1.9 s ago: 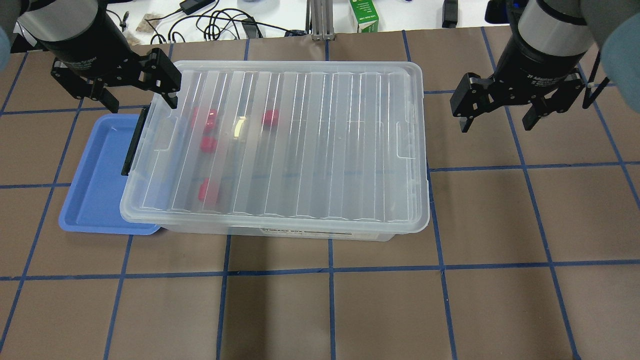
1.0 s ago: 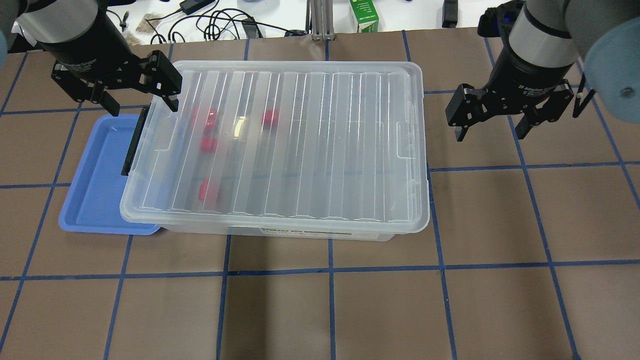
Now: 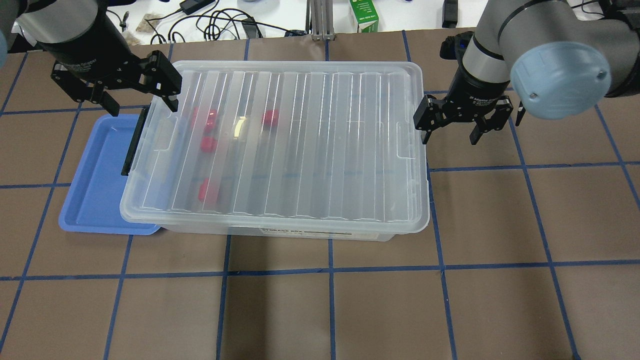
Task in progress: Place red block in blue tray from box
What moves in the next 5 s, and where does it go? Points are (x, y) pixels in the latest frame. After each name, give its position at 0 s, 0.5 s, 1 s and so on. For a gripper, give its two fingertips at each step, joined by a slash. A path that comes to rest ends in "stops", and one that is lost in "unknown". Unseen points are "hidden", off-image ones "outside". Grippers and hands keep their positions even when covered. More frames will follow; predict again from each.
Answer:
clear plastic box lid: (282, 144) (282, 144) (282, 144) (285, 144) (289, 144) (302, 143) (316, 142) (332, 142) (346, 142) (360, 142) (368, 142)
robot's right gripper: (430, 138)/(475, 138) (421, 139)/(464, 140) (420, 143)/(462, 143) (422, 142)/(464, 141) (426, 142)/(466, 138) (439, 140)/(479, 135) (452, 136)/(492, 131) (472, 133)/(511, 126) (484, 131)/(523, 122) (498, 130)/(536, 121) (506, 130)/(544, 120)

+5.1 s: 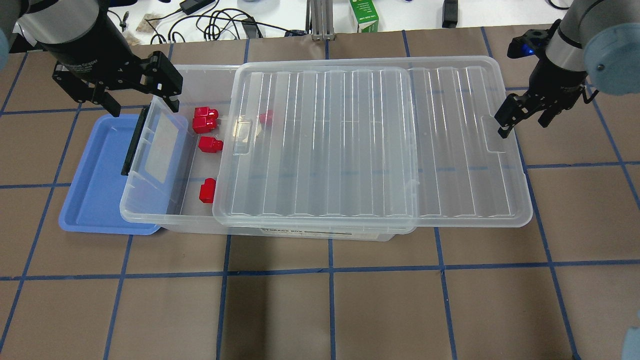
clear plastic box lid: (370, 142) (376, 142) (383, 142) stops
robot's left gripper: (121, 112)/(175, 108) (121, 112)/(175, 108) (121, 113)/(175, 108) (123, 116)/(177, 112) (128, 118)/(180, 114) (147, 137)/(191, 136) (170, 163)/(209, 161) (179, 169)/(217, 168) (192, 181)/(227, 179) (195, 190)/(230, 187) (196, 191)/(230, 189)
robot's right gripper: (508, 130)/(546, 120) (514, 129)/(552, 117) (520, 128)/(559, 117) (525, 128)/(564, 118) (530, 120)/(573, 110) (551, 110)/(603, 101) (563, 101)/(619, 91) (558, 109)/(615, 98) (556, 111)/(612, 101) stops

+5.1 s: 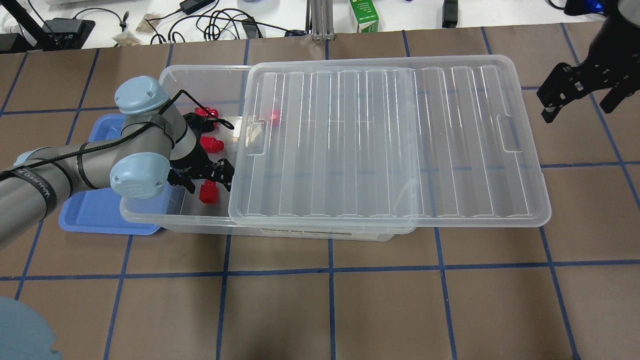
red block: (208, 191) (208, 191) (206, 190) (179, 161) (153, 132) (128, 131) (104, 148) (106, 163) (115, 170) stops
robot's left gripper: (197, 191)/(231, 189) (197, 194)/(230, 192) (204, 198)/(219, 197) (198, 177)/(211, 176) (165, 135)/(181, 134) (107, 131)/(122, 130) (88, 148)/(101, 149) (103, 168)/(115, 169) (100, 168)/(117, 169) (69, 138)/(105, 138) (95, 100)/(143, 99)
robot's right gripper: (554, 113)/(610, 103) (554, 114)/(610, 104) (552, 120)/(607, 110) (552, 121)/(607, 111) (552, 121)/(607, 111) (552, 121)/(607, 112) (552, 122)/(607, 112) (553, 121)/(608, 110) (547, 119)/(599, 110) (558, 119)/(607, 111) (569, 121)/(615, 114)

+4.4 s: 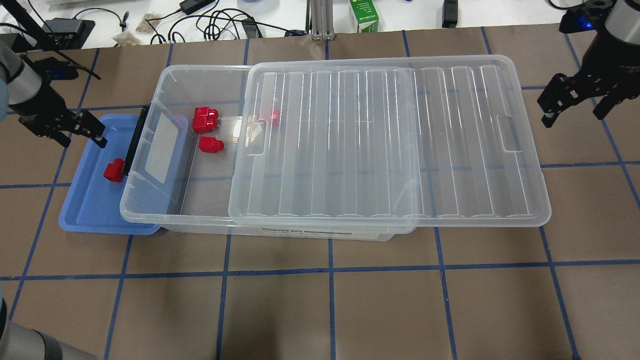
clear plastic box lid: (386, 142) (386, 142) (386, 142) (382, 142) (378, 142) (353, 143) (325, 143) (300, 144) (292, 144) stops
robot's left gripper: (73, 147)/(106, 147) (83, 104)/(129, 103) (126, 106)/(179, 104) (137, 118)/(188, 117) (132, 114)/(183, 113) stops
robot's right gripper: (552, 118)/(602, 110) (570, 120)/(617, 113) (558, 128)/(602, 122) (544, 131)/(587, 126) (532, 132)/(574, 128) (501, 132)/(544, 128) (472, 133)/(515, 130) (450, 135)/(494, 132) (440, 138)/(484, 135) (444, 118)/(489, 115) (464, 104)/(518, 100)

